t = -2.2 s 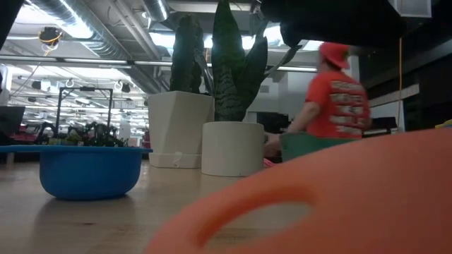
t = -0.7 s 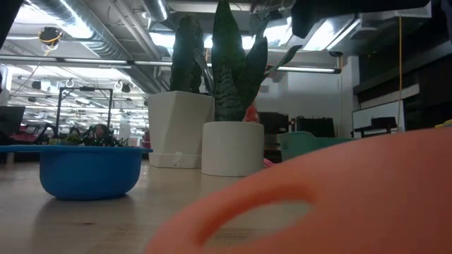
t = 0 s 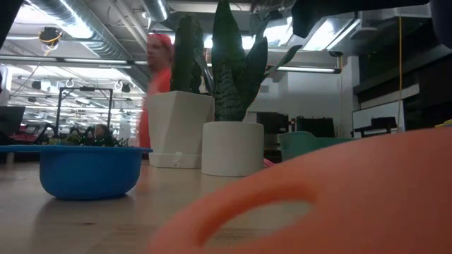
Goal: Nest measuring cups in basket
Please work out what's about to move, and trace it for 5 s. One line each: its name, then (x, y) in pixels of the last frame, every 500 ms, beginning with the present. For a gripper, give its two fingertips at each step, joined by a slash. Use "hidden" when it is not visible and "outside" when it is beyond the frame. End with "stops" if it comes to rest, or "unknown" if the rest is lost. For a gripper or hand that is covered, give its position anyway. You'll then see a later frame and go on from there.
purple measuring cup: (443, 21) (442, 19) (443, 18) (443, 18) (443, 18) (442, 20) (440, 27) (439, 41) (441, 67) (441, 69) hidden
robot's left gripper: outside outside outside outside outside outside outside (445, 16)/(450, 10) (443, 42)/(448, 36) (443, 42)/(449, 36) (429, 55)/(450, 34)

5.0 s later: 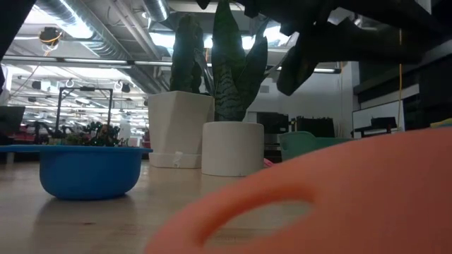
orange measuring cup: (350, 199) (350, 199) (349, 199) (340, 198) (300, 194) (298, 189) stops
yellow measuring cup: (444, 133) (444, 133) (444, 132) (440, 128) (429, 123) hidden hidden hidden hidden hidden hidden
teal measuring cup: (445, 161) (445, 161) (444, 160) (438, 156) (427, 152) hidden hidden hidden hidden hidden hidden
robot's left gripper: (429, 55)/(450, 34) (420, 67)/(442, 47) (401, 89)/(420, 73) (402, 89)/(418, 76) (387, 101)/(400, 90) (365, 118)/(376, 108) (420, 128)/(442, 117) outside outside (386, 32)/outside (343, 44)/outside

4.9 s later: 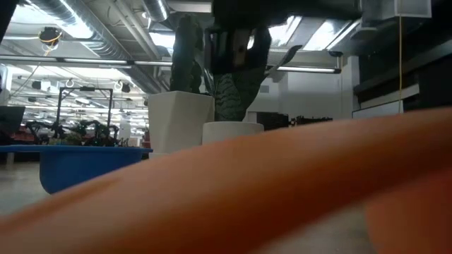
orange measuring cup: (297, 187) (297, 187) (316, 180) (335, 172) (346, 155) hidden (427, 27) (407, 52) (411, 88) (411, 104) (410, 110)
purple measuring cup: hidden hidden hidden hidden hidden (420, 129) (420, 129) (420, 129) (410, 126) (409, 126) (413, 126)
yellow measuring cup: hidden hidden hidden hidden hidden (419, 143) (419, 143) (419, 143) (408, 140) (407, 140) (412, 140)
teal measuring cup: hidden hidden hidden hidden hidden (417, 165) (417, 165) (417, 165) (405, 165) (404, 165) (409, 166)
robot's left gripper: (364, 14)/outside (318, 122)/(378, 63) (319, 179)/(389, 139) (328, 234)/(404, 208) (363, 204)/(366, 203) outside (419, 65)/(420, 64) (382, 95)/(384, 93) (381, 116)/(388, 112) (378, 119)/(396, 108) (377, 120)/(400, 105)

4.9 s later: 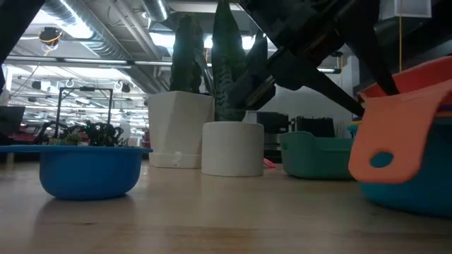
orange measuring cup: (411, 109) (407, 114) (403, 118) (403, 119) (404, 116) (406, 110) (403, 116) stops
purple measuring cup: (413, 126) (415, 126) (416, 126) (417, 126) (415, 126) (407, 126) (403, 127) stops
yellow measuring cup: (412, 140) (413, 140) (415, 140) (415, 140) (413, 140) (405, 140) (400, 141) stops
teal measuring cup: (408, 166) (410, 165) (412, 165) (412, 165) (410, 165) (401, 165) (395, 165) stops
robot's left gripper: (377, 120)/(400, 105) (377, 116)/(400, 100) (359, 100)/(382, 83) (276, 138)/(294, 130) (301, 141)/(321, 132) (355, 118)/(383, 102) (353, 118)/(382, 99) (199, 43)/(207, 23) outside outside outside

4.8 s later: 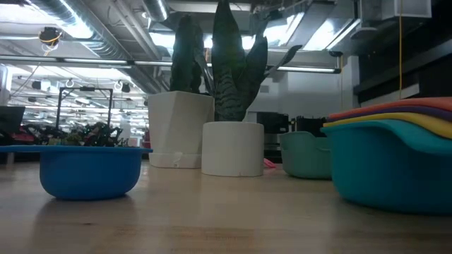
blue measuring cup: (85, 169) (85, 169) (85, 169) (85, 169) (85, 169) (85, 169) (99, 163) (98, 164) (96, 153) (126, 94) hidden
robot's left gripper: outside outside outside (14, 137)/outside (20, 148)/(5, 109) outside (44, 155)/(33, 107) (36, 156)/(26, 115) (31, 145)/(30, 142) (93, 87)/(93, 86) outside
robot's right gripper: outside outside outside outside outside outside outside outside outside outside outside/(334, 16)

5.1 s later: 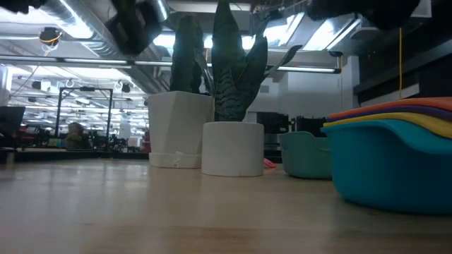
blue measuring cup: hidden hidden (194, 11) (195, 11) (201, 14) (203, 14) (202, 12) (202, 9) (208, 4) hidden (408, 48)
robot's left gripper: outside outside outside outside outside outside outside outside outside (187, 29)/(179, 2) (182, 40)/(173, 16)
robot's right gripper: outside/(318, 18) outside outside outside outside outside outside outside outside outside (405, 14)/(404, 15)

